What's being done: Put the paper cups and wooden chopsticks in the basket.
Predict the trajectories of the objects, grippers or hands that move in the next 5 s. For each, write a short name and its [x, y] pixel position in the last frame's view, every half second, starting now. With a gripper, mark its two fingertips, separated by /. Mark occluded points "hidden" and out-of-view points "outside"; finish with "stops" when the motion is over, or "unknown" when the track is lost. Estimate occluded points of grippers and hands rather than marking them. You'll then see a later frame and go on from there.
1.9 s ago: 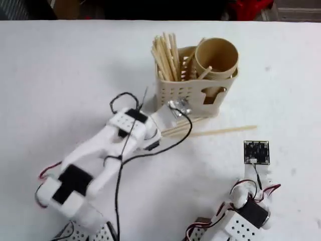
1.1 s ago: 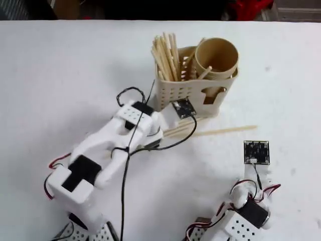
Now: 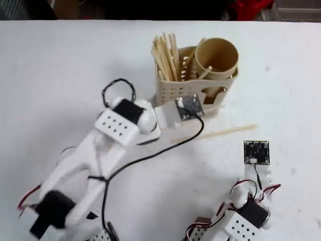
wooden chopstick: [176, 120] [168, 109] [179, 109] [178, 127] [166, 143] [154, 150] [144, 158] stops
wooden chopstick: [159, 130] [159, 130] [159, 130] [159, 130] [159, 130] [159, 130] [159, 130] [154, 130] [149, 122] [174, 50] [195, 36]
left gripper: [160, 123]/[161, 127] [157, 112]/[160, 115] [162, 115]/[164, 119] [158, 133]/[160, 137] [150, 142]/[155, 151] [149, 136]/[156, 148] [154, 128]/[160, 141] [160, 126]/[162, 130] [162, 113]/[165, 116] [171, 49]/[174, 52] [195, 18]/[201, 21]

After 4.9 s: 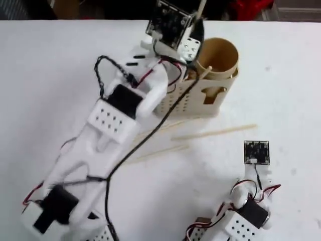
wooden chopstick: [144, 158] [144, 158] [144, 158] [144, 158] [144, 158] [144, 158] [143, 154] [142, 151] [146, 148] [171, 107] [198, 46]
wooden chopstick: [196, 29] [191, 63] stops
left gripper: [197, 19]/[201, 20] [187, 18]/[198, 23] [153, 65]/[165, 74] [155, 109]/[163, 120] [158, 144]/[162, 156] [158, 145]/[161, 155] [155, 138]/[159, 149] [156, 138]/[159, 146] [162, 142]/[163, 146] [181, 101]/[183, 105] [204, 32]/[207, 36]

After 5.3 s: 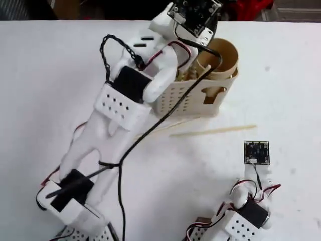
wooden chopstick: [204, 38] [191, 65] stops
wooden chopstick: [159, 130] [159, 130] [159, 130] [159, 130] [157, 132] [153, 134] [146, 138] [140, 144] [143, 141] [150, 130] [159, 111]
wooden chopstick: [144, 134] [144, 134] [144, 134] [144, 134] [144, 135] [141, 137] [138, 137] stops
left gripper: [213, 13]/[218, 15] [177, 29]/[188, 34] [137, 95]/[146, 105] [132, 126]/[140, 138] [134, 128]/[140, 141] [130, 133]/[135, 145] [120, 141]/[123, 151] [125, 141]/[129, 152] [144, 135]/[147, 143] [150, 128]/[152, 132] [155, 110]/[158, 114]

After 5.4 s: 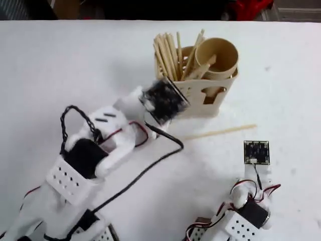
wooden chopstick: [166, 95] [185, 41] [189, 39] [187, 73] [191, 84] stops
wooden chopstick: [138, 137] [138, 137] [138, 137] [138, 137] [138, 137] [138, 137] [137, 135] [134, 129] [127, 130] [125, 110] [169, 44]
left gripper: [160, 96]/[163, 100] [188, 23]/[195, 25] [195, 1]/[201, 3] [185, 8]/[197, 14] [150, 76]/[160, 86] [138, 121]/[146, 133] [135, 127]/[141, 137] [135, 127]/[137, 131] [129, 127]/[131, 131] [124, 109]/[127, 112] [166, 43]/[172, 46]

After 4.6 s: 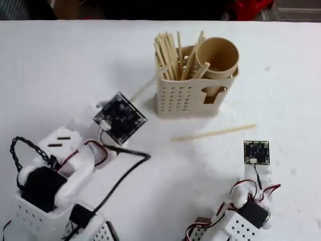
beige plastic basket: [195, 82] [195, 82] [195, 82] [195, 82] [195, 82] [195, 82] [195, 82] [195, 82] [195, 82] [194, 78] [193, 74]
stack of brown paper cups: [216, 65] [216, 65] [216, 65] [216, 65] [216, 65] [216, 65] [216, 65] [216, 65] [216, 65] [215, 58] [213, 51]
bundle of wooden chopsticks: [171, 70] [171, 70] [171, 70] [171, 70] [171, 70] [171, 70] [171, 70] [171, 70] [171, 70] [171, 64] [170, 58]
wooden chopstick: [214, 133] [214, 133] [214, 133] [214, 133] [214, 133] [214, 133] [214, 133] [214, 133] [214, 133] [212, 116] [210, 99]
wooden chopstick: [189, 67] [189, 67] [188, 68] [188, 69] [188, 69] [188, 69] [188, 69] [188, 69] [188, 69] [186, 62] [184, 56]
wooden chopstick: [188, 70] [188, 70] [188, 70] [188, 70] [188, 70] [188, 70] [188, 70] [188, 70] [188, 70] [186, 64] [185, 58]
wooden chopstick: [191, 84] [191, 84] [191, 84] [191, 84] [191, 84] [191, 84] [191, 84] [191, 84] [191, 84] [190, 76] [189, 68]
wooden chopstick: [125, 105] [170, 45] [176, 55] [184, 69] [184, 69] [184, 69] [184, 69] [184, 69] [184, 69] [183, 62] [181, 56]
left gripper: [123, 104]/[126, 107] [169, 37]/[175, 40] [148, 33]/[158, 36] [102, 65]/[115, 67] [97, 92]/[110, 93] stops
right gripper: [249, 180]/[245, 180] [249, 180]/[245, 180] [249, 180]/[245, 180] [248, 177]/[243, 178] [245, 170]/[237, 172] [262, 144]/[239, 160] [239, 122]/[229, 141] [221, 121]/[219, 140] [210, 131]/[210, 137] [210, 114]/[208, 118] [211, 97]/[207, 100]

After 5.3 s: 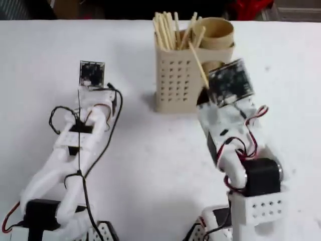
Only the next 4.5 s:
beige plastic basket: [192, 71] [184, 53] [184, 54] [184, 54] [184, 54] [184, 54] [184, 54] [184, 54] [184, 56] [189, 76]
stack of brown paper cups: [212, 47] [197, 31] [197, 33] [197, 33] [197, 33] [197, 33] [197, 33] [197, 33] [199, 35] [208, 59]
bundle of wooden chopsticks: [170, 54] [170, 43] [169, 45] [169, 45] [169, 45] [169, 45] [169, 45] [169, 45] [170, 47] [171, 54]
wooden chopstick: [209, 89] [225, 73] [229, 80] [230, 91] [231, 101] [232, 111] [223, 86] [217, 70] [213, 77] [210, 112]
wooden chopstick: [183, 52] [174, 43] [174, 46] [174, 46] [174, 46] [174, 46] [174, 46] [174, 46] [175, 48] [182, 51]
wooden chopstick: [184, 54] [176, 45] [176, 48] [176, 48] [176, 48] [176, 48] [176, 48] [176, 48] [177, 50] [183, 53]
wooden chopstick: [188, 64] [179, 48] [179, 50] [179, 50] [179, 50] [179, 50] [179, 50] [179, 50] [179, 52] [187, 49]
wooden chopstick: [180, 52] [172, 43] [171, 46] [171, 46] [171, 46] [171, 46] [171, 46] [171, 46] [172, 48] [178, 53]
left gripper: [97, 92]/[110, 93] [97, 92]/[110, 93] [97, 92]/[110, 93] [97, 93]/[111, 94] [97, 93]/[111, 94] [97, 94]/[111, 95] [101, 95]/[114, 96] [103, 95]/[116, 97] [101, 95]/[114, 96] [97, 94]/[110, 95]
right gripper: [211, 87]/[206, 89] [228, 70]/[222, 71] [230, 76]/[225, 77] [231, 88]/[227, 89] [233, 99]/[228, 100] [234, 110]/[229, 112] [225, 85]/[220, 87] [219, 69]/[214, 70] [215, 76]/[211, 78] [212, 110]/[208, 113]

